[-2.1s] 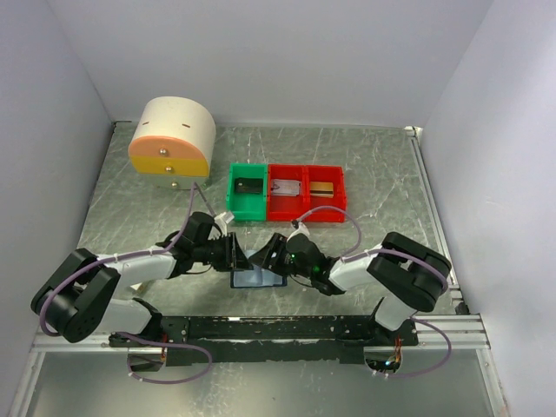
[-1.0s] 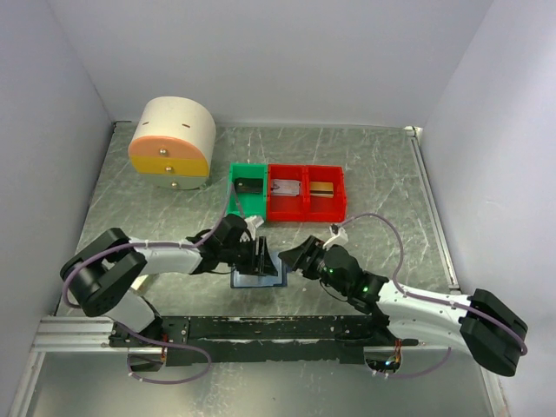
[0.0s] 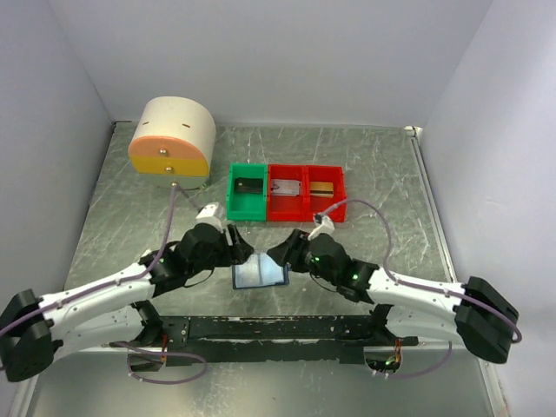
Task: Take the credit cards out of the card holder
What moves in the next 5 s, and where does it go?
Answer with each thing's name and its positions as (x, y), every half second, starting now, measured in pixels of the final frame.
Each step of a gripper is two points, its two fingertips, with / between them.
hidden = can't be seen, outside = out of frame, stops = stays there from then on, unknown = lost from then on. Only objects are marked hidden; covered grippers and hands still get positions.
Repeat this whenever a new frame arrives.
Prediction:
robot's left gripper: (235, 250)/(253, 249) (193, 251)/(214, 243) (196, 250)/(217, 245) (213, 253)/(233, 250) (231, 261)/(249, 259) (220, 251)/(237, 248) (211, 251)/(230, 247) (227, 260)/(245, 258) (231, 268)/(248, 266) (234, 270)/(250, 268) (240, 268)/(251, 266)
robot's right gripper: (268, 252)/(282, 255) (243, 261)/(258, 261) (248, 265)/(258, 265) (250, 262)/(257, 263) (253, 262)/(257, 262) (241, 258)/(246, 258) (244, 262)/(249, 262) (251, 263)/(257, 264) stops

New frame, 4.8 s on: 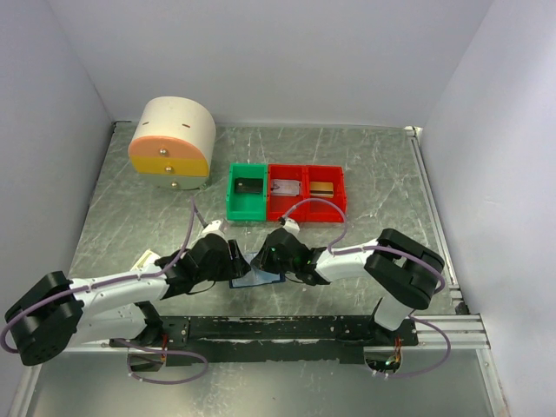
robot's left gripper: (237, 269)/(250, 267) (248, 267)/(257, 266) (265, 265)/(279, 265) (248, 250)/(265, 249) (238, 257)/(256, 254) (252, 267)/(267, 265) (258, 270)/(268, 268) (260, 272)/(264, 271) (264, 272)/(265, 272) (265, 272)/(265, 272) (259, 271)/(259, 271)
robot's right gripper: (253, 263)/(256, 264) (255, 260)/(262, 262) (286, 236)/(297, 240) (284, 246)/(293, 248) (269, 257)/(275, 257) (273, 260)/(278, 261) stops

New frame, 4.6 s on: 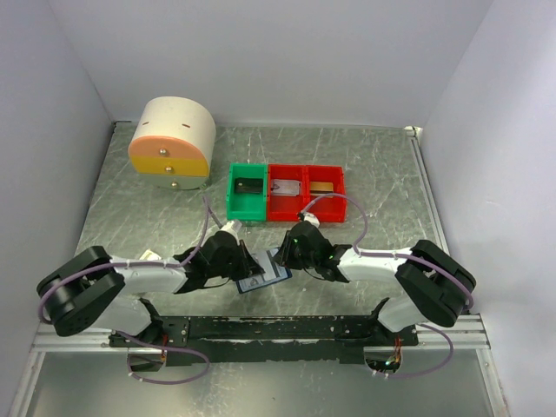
silver card with black stripe: (265, 267) (262, 267) (260, 268) (258, 267) (253, 266) (246, 264) (255, 259) (264, 253) (269, 252) stops
robot's left gripper: (263, 271)/(263, 271) (258, 272)/(258, 272) (257, 272)/(258, 272) (260, 270)/(263, 269) (255, 270)/(255, 270) (242, 267)/(242, 267) (252, 258)/(252, 258) (260, 256)/(260, 256) (263, 260)/(263, 260) stops
robot's right gripper: (274, 259)/(279, 260) (276, 262)/(282, 262) (266, 263)/(271, 263) (267, 264)/(271, 264) (272, 262)/(280, 263) (270, 228)/(289, 229) (272, 246)/(283, 244) (269, 251)/(273, 247) (270, 254)/(271, 251) (270, 256)/(269, 253) (274, 254)/(274, 251)

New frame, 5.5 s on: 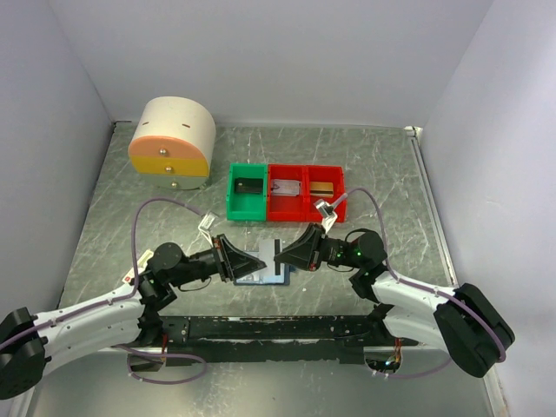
silver card with black stripe: (270, 257) (280, 249) (303, 228) hidden hidden hidden hidden hidden hidden (282, 188) (282, 188)
robot's left gripper: (264, 264)/(264, 264) (257, 258)/(265, 264) (213, 241)/(239, 244) (173, 216)/(204, 214) (169, 222)/(199, 220) (170, 220)/(199, 219) (170, 220)/(199, 218) (170, 219)/(199, 218) (170, 220)/(200, 219) (170, 220)/(200, 219) (164, 221)/(194, 217)
robot's right gripper: (274, 256)/(274, 255) (276, 251)/(276, 251) (305, 229)/(306, 228) (292, 211)/(293, 210) (291, 185)/(291, 185) (285, 182)/(286, 181) (287, 184)/(287, 183) (285, 187)/(286, 183) (284, 195)/(288, 180) (271, 168)/(287, 153) (257, 222)/(277, 220)

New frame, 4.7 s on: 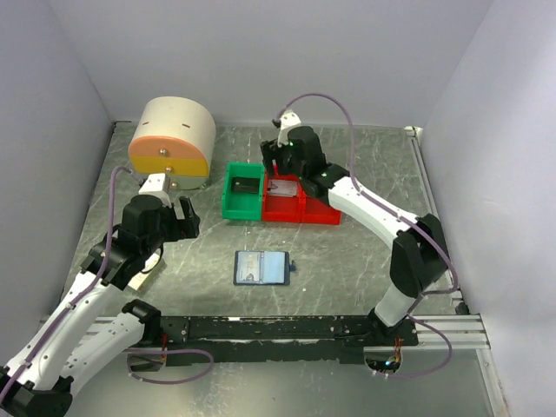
robot's left gripper: (168, 220)/(198, 218) (164, 221)/(194, 217) (198, 230)/(221, 231) (226, 254)/(238, 253) (239, 269)/(245, 270) (242, 276)/(243, 276) stops
robot's right gripper: (264, 163)/(285, 154) (257, 240)/(274, 239) (258, 258)/(267, 259) (252, 261)/(258, 263) (255, 262)/(261, 264) (255, 262)/(259, 264) stops

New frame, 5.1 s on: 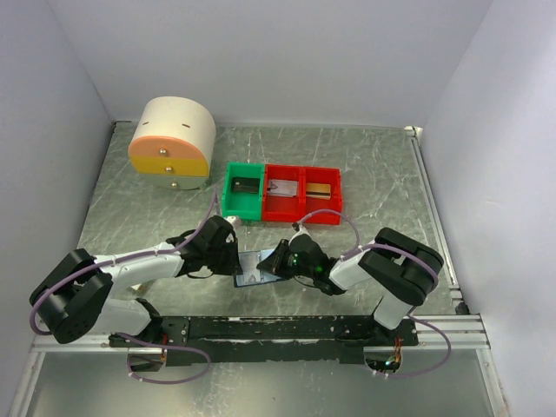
pale printed card: (249, 268) (249, 268) (249, 268) (248, 268) (250, 267) (252, 267) (253, 267) (253, 267) (256, 266) (265, 265) (263, 265)
robot's left gripper: (240, 272)/(242, 272) (241, 272)/(242, 272) (240, 273)/(241, 273) (240, 272)/(241, 272) (243, 271)/(244, 272) (244, 271)/(245, 271) (245, 271)/(246, 271) (245, 271)/(246, 271) (245, 272)/(246, 272) (239, 268)/(244, 269) (217, 239)/(244, 243)
robot's right gripper: (257, 266)/(259, 267) (259, 265)/(260, 266) (256, 266)/(257, 266) (262, 265)/(263, 265) (255, 267)/(256, 268) (256, 266)/(258, 266) (254, 265)/(255, 265) (255, 266)/(257, 267) (255, 266)/(255, 267) (267, 256)/(267, 256) (261, 266)/(262, 266)

